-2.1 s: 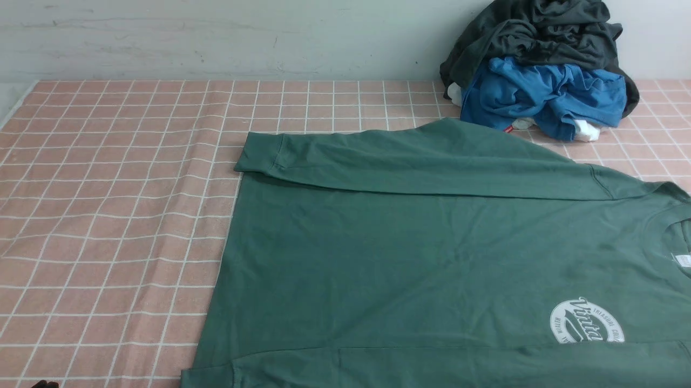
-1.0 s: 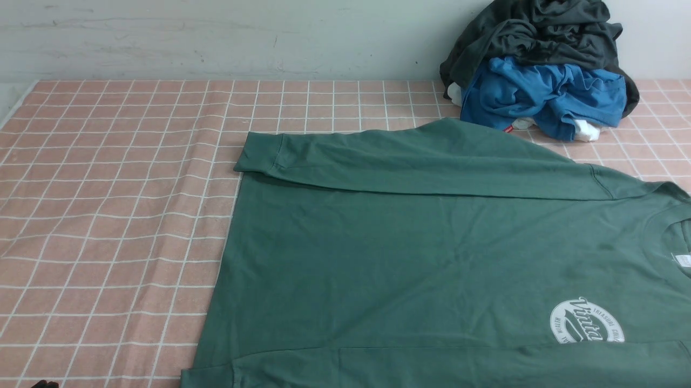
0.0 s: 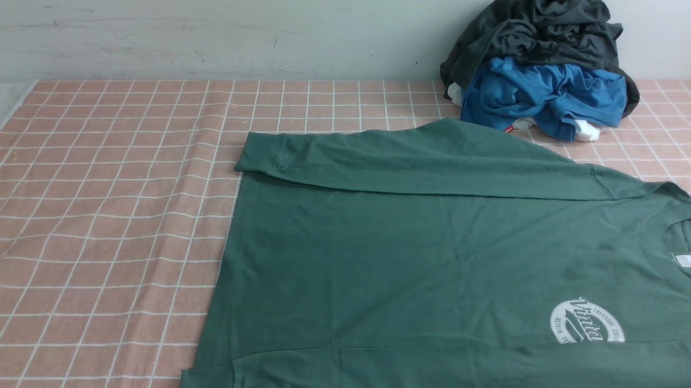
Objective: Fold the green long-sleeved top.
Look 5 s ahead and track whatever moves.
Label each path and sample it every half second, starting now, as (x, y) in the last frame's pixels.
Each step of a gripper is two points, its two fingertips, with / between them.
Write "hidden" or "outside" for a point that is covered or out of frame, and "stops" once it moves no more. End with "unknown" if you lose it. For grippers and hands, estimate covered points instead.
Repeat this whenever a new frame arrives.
robot's left gripper: outside (156, 363)/(169, 365) (185, 375)/(193, 376) (195, 365)/(195, 365) (172, 373)/(195, 377) (194, 369)/(194, 369) (195, 177)/(195, 177) (227, 159)/(246, 161) (239, 160)/(255, 161) (233, 131)/(234, 131) (195, 251)/(198, 251)
robot's right gripper: outside (678, 333)/(678, 333) (599, 303)/(599, 303) (598, 303)/(598, 303) (598, 299)/(598, 299) stops

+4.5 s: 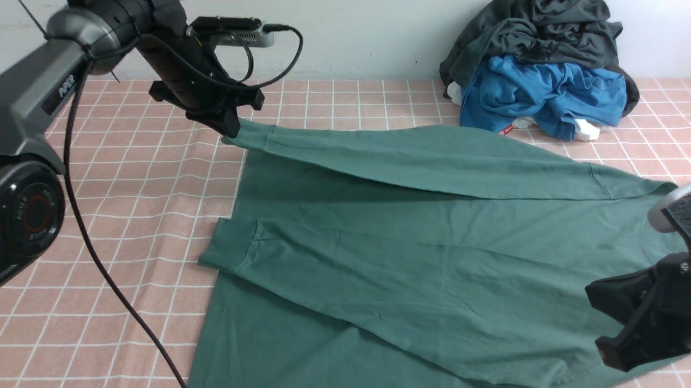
green long-sleeved top: (441, 265) (440, 269) (439, 272) (438, 274) (438, 272) (437, 267) (437, 262) (436, 247) (435, 218) (434, 200) (434, 200)
robot's left gripper: (233, 131)/(234, 131) (195, 251)/(198, 251) (198, 354)/outside outside outside (181, 371)/(182, 372) (183, 374)/(184, 375) (200, 221)/(201, 222) (231, 116)/(235, 117) (212, 99)/(241, 108) (252, 62)/(261, 66)
robot's right gripper: (597, 294)/(597, 294) (597, 294)/(597, 294) (598, 299)/(598, 299) (595, 305)/(595, 305) (631, 327)/(635, 319) outside/(645, 344) (643, 354)/(643, 349) (686, 229)/(686, 228) (589, 144)/(590, 143) (636, 168)/(655, 160) (686, 216)/outside

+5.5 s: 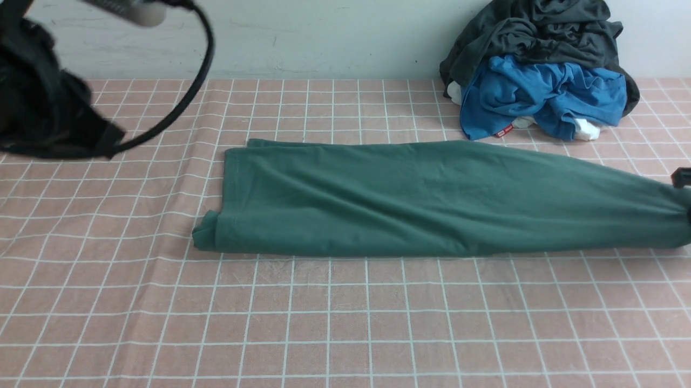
green long-sleeved top: (436, 200) (426, 184) (361, 202) stops
robot's left gripper: (66, 137)/(80, 143) outside (3, 309)/(18, 311) (14, 309)/(29, 311) (20, 302)/(35, 304) (20, 302)/(35, 304) (20, 302)/(35, 304) (20, 302)/(35, 304) (20, 302)/(35, 304) outside outside/(3, 373)
robot's right gripper: outside (571, 45)/(574, 45) (268, 159)/(280, 156) (270, 195)/(289, 187) (278, 63)/(281, 61) (514, 175)/(517, 172) (587, 381)/(590, 378) outside outside stops

